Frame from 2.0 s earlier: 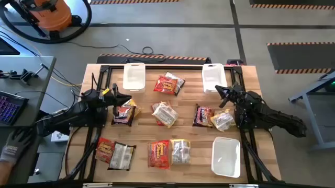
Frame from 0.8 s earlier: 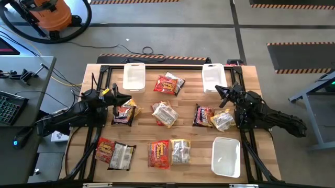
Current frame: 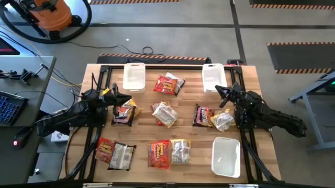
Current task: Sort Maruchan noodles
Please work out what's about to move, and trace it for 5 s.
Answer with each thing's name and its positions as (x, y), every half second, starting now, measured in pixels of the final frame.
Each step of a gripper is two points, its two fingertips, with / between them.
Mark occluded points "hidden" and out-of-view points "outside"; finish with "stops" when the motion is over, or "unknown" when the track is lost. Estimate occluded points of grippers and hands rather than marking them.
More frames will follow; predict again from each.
robot's right gripper: (215, 86)/(215, 86) (215, 86)/(215, 86) (215, 86)/(215, 86) (225, 78)/(225, 78) (206, 89)/(208, 87) (194, 103)/(198, 98) (195, 108)/(197, 103) (198, 111)/(200, 106) (197, 111)/(199, 107) (196, 112)/(199, 106) (198, 114)/(199, 109)

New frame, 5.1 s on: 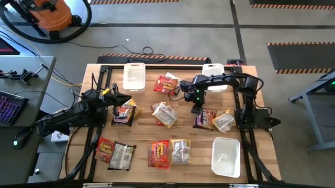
dark purple noodle packet: (205, 119) (199, 117) (193, 115) (193, 115) (193, 114) (194, 112) (194, 107) (195, 98) (202, 77) (209, 71) (211, 70)
robot's right gripper: (198, 114)/(199, 110) (194, 108)/(194, 108) (191, 96)/(191, 96) (183, 123)/(185, 114) (183, 124)/(190, 117) (189, 119)/(193, 116) (189, 116)/(189, 116) (195, 99)/(195, 99) (208, 74)/(208, 74) (214, 68)/(214, 68) (215, 66)/(215, 65)

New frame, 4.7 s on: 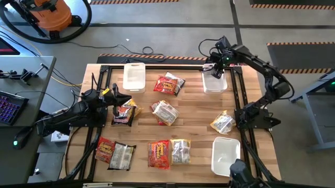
dark purple noodle packet: (210, 70) (212, 69) (213, 68) (213, 71) (214, 77) (214, 79) (214, 79) (214, 79) (213, 76) stops
robot's right gripper: (214, 69)/(214, 69) (216, 65)/(217, 63) (221, 62)/(223, 58) (222, 59)/(224, 56) (215, 74)/(215, 73) (216, 88)/(217, 86) (214, 87)/(214, 87) (215, 86)/(215, 86) (213, 81)/(213, 81) (214, 74)/(214, 74) (217, 82)/(219, 79)

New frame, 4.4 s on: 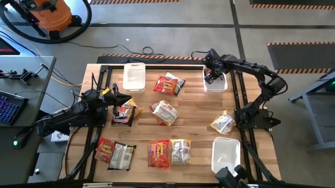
dark purple noodle packet: (213, 74) (213, 75) (213, 77) (214, 79) (214, 78) (214, 79) (214, 79) (213, 79) (213, 80) stops
robot's right gripper: (214, 74)/(214, 74) (217, 81)/(218, 79) (215, 81)/(218, 75) (215, 80)/(217, 77) (215, 75)/(215, 75) (216, 84)/(220, 79) (216, 83)/(220, 78) (216, 81)/(216, 80) (214, 77)/(215, 75) (212, 86)/(215, 78) (212, 86)/(215, 80)

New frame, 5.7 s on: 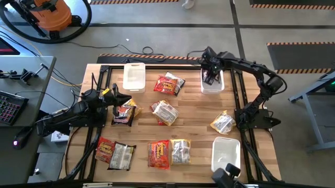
dark purple noodle packet: (211, 76) (210, 76) (209, 74) (207, 72) (206, 69) (207, 68) (207, 67) (208, 68) (208, 70) (207, 70) (206, 69)
white plastic bin: (213, 79) (213, 79) (211, 78) (209, 77) (208, 78) stops
robot's right gripper: (210, 74)/(210, 74) (210, 78)/(210, 78) (210, 86)/(210, 86) (209, 77)/(209, 77) (208, 66)/(208, 66) (210, 65)/(210, 65) (209, 62)/(209, 62) (209, 63)/(211, 62) (208, 62)/(210, 61) (210, 76)/(210, 76) (209, 65)/(209, 65)

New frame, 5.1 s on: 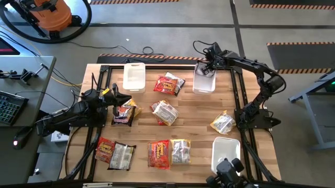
robot's right gripper: (209, 67)/(209, 67) (207, 64)/(207, 64) (205, 77)/(205, 77) (211, 69)/(211, 69) (211, 72)/(211, 72) (211, 70)/(211, 70) (210, 64)/(210, 64) (210, 63)/(210, 63) (210, 63)/(210, 63) (210, 60)/(210, 60) (208, 60)/(211, 58)

